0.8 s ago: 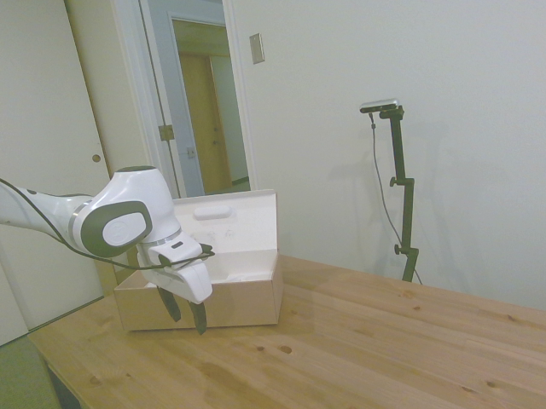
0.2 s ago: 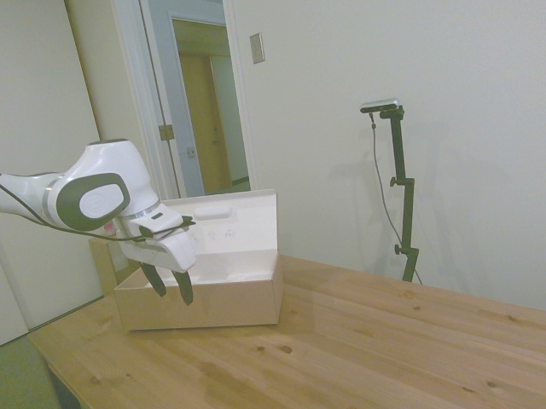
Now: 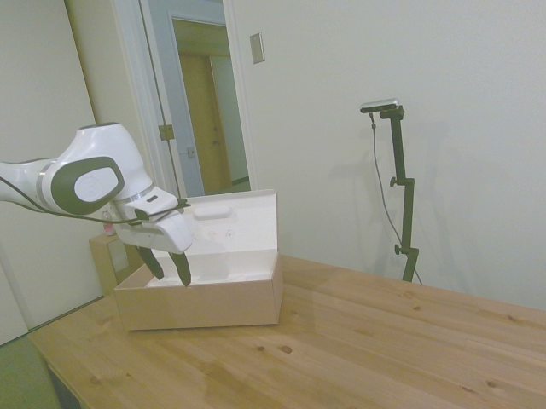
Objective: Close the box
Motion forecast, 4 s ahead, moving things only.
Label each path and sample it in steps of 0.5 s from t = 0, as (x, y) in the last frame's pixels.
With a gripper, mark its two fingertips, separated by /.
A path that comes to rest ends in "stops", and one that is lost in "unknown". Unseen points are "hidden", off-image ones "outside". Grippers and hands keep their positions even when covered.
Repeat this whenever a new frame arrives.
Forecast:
gripper: (187, 277)/(163, 272) (185, 227)/(158, 229) (193, 200)/(168, 205) (198, 184)/(174, 190) (218, 172)/(194, 176) (234, 179)/(211, 183) (241, 190)/(219, 195) (243, 195)/(222, 199) (230, 190)/(208, 194)

